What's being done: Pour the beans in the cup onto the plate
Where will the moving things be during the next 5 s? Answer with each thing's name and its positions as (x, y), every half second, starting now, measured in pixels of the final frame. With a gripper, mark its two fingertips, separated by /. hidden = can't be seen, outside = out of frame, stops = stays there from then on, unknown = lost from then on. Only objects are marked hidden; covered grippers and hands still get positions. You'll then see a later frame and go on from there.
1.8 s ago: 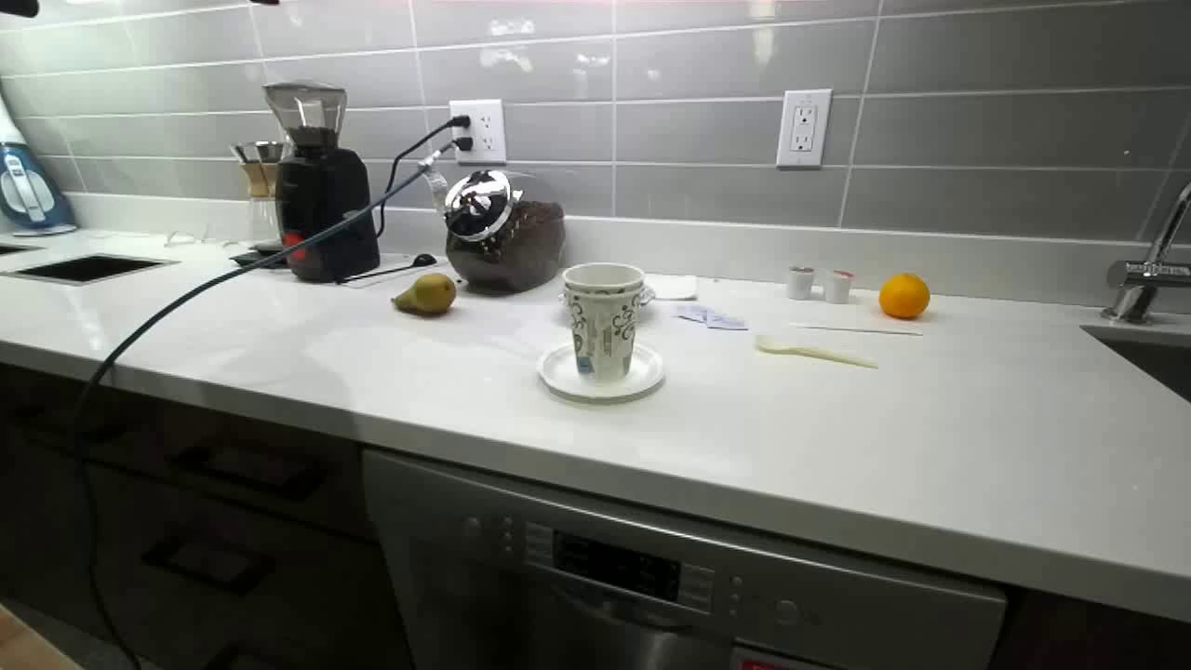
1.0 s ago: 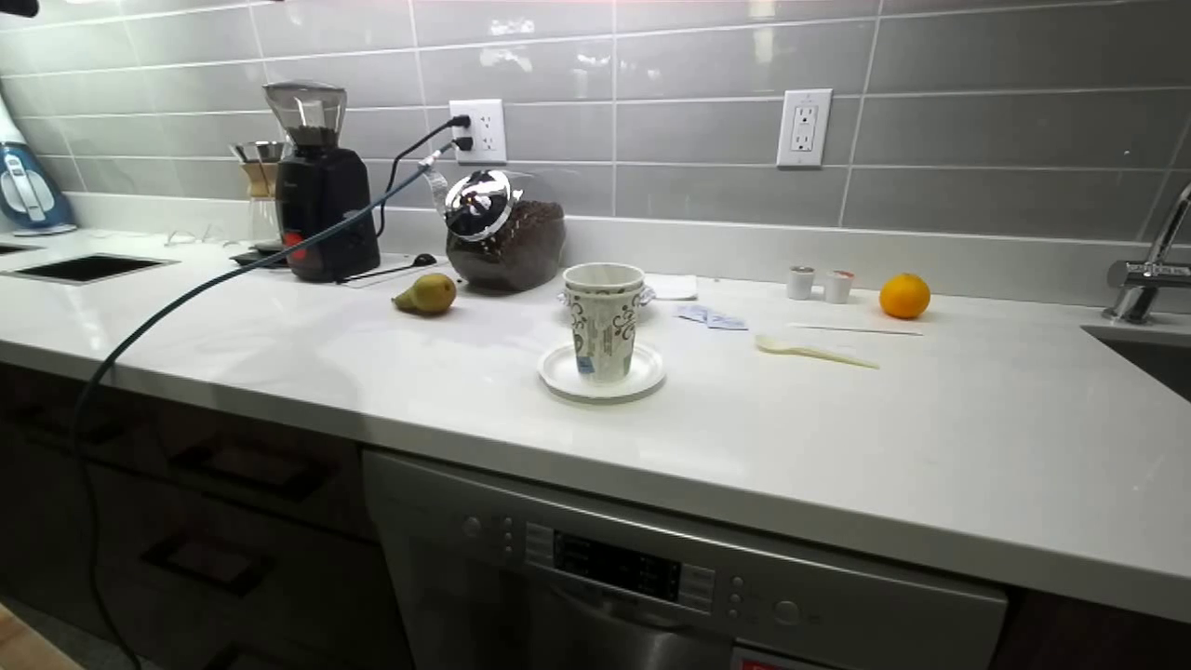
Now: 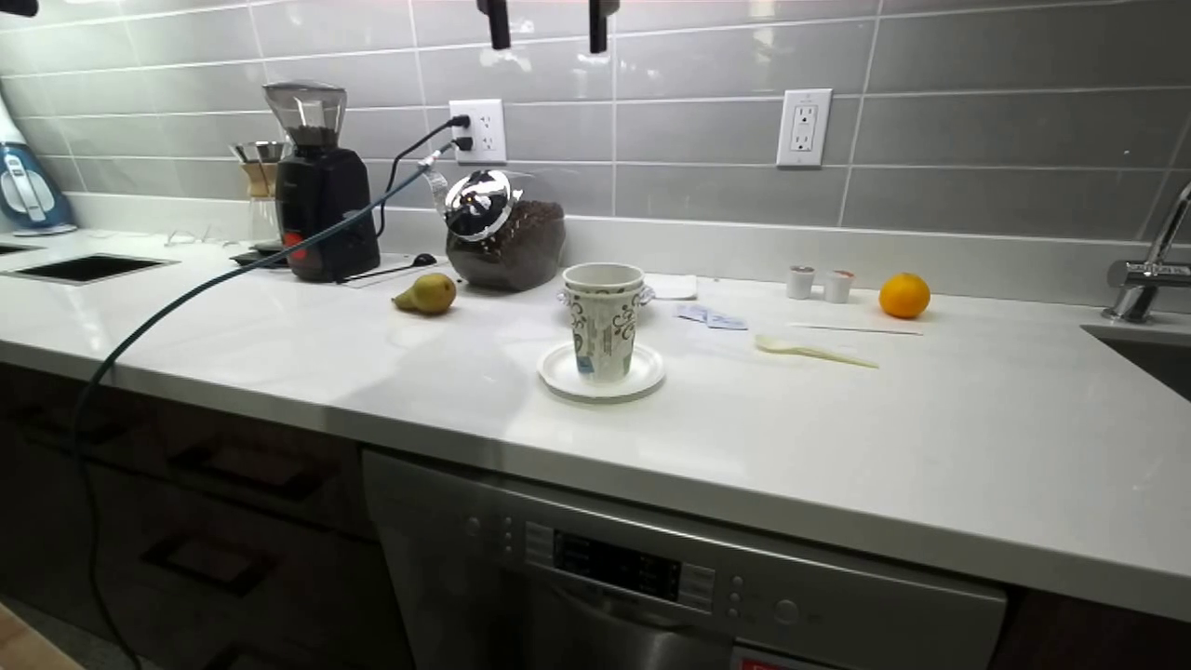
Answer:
patterned paper cup: (603, 322) (603, 322) (603, 322) (603, 322) (603, 322) (603, 322) (603, 322) (603, 322) (604, 322) (591, 317) (578, 305)
gripper: (598, 52)/(509, 50) (634, 137)/(549, 132) (659, 151)/(567, 149) (689, 209)/(600, 209) (703, 232)/(622, 236) (697, 254)/(627, 268) (684, 266)/(621, 281) (679, 273)/(617, 285) (659, 288)/(632, 294) (639, 287)/(635, 288) (601, 276)/(598, 277)

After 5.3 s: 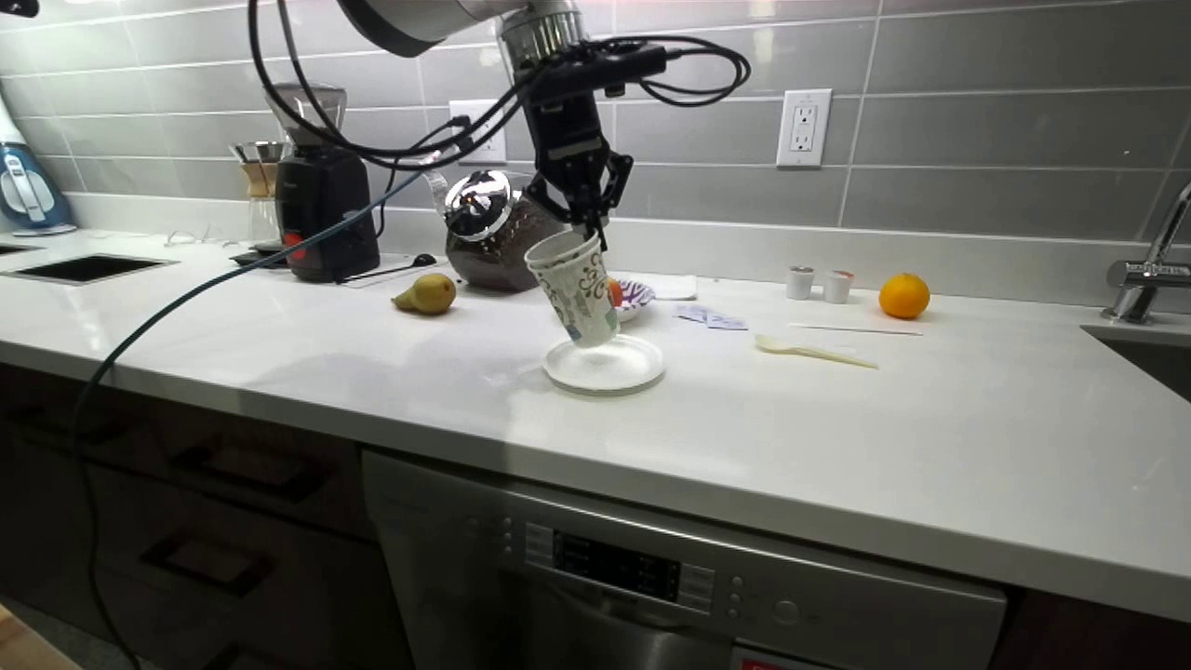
patterned paper cup: (575, 285) (621, 260) (669, 249) (682, 275) (675, 268) (667, 223) (688, 218) (706, 235) (700, 259) (681, 260) (669, 247)
brown coffee beans: hidden hidden hidden hidden hidden hidden hidden hidden hidden (622, 316) (599, 347)
gripper: (600, 250)/(597, 252) (647, 189)/(644, 192) (678, 194)/(675, 197) (683, 232)/(681, 235) (678, 228)/(676, 232) (642, 176)/(640, 181) (664, 163)/(663, 168) (679, 195)/(678, 199) (673, 226)/(673, 231) (652, 225)/(651, 229) (637, 210)/(637, 214)

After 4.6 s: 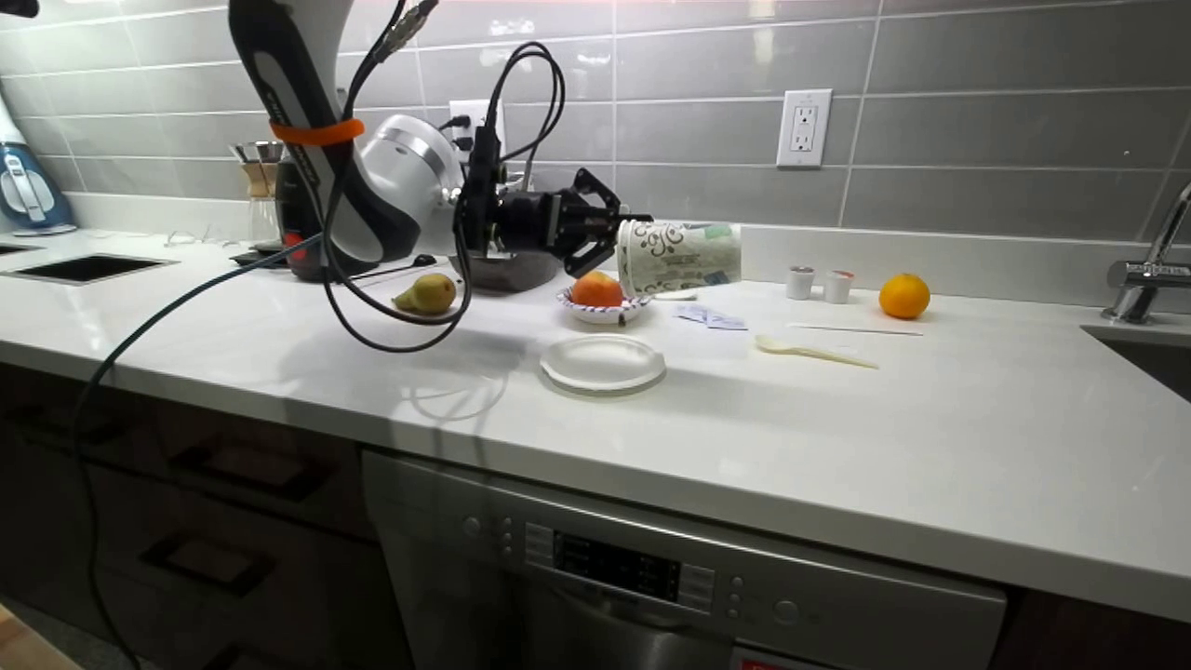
patterned paper cup: (677, 257) (667, 245) (667, 231) (668, 217) (663, 186) (638, 119) (654, 121) (633, 179) (591, 225) (545, 260) (522, 274)
brown coffee beans: (622, 316) (594, 355) stops
gripper: (648, 221)/(648, 225) (637, 210)/(636, 214) (639, 206)/(639, 210) (633, 185)/(633, 189) (631, 167)/(631, 171) (606, 79)/(606, 84) (633, 66)/(632, 71) (645, 139)/(642, 143) (601, 188)/(598, 190) (569, 235)/(566, 236) (550, 253)/(546, 253)

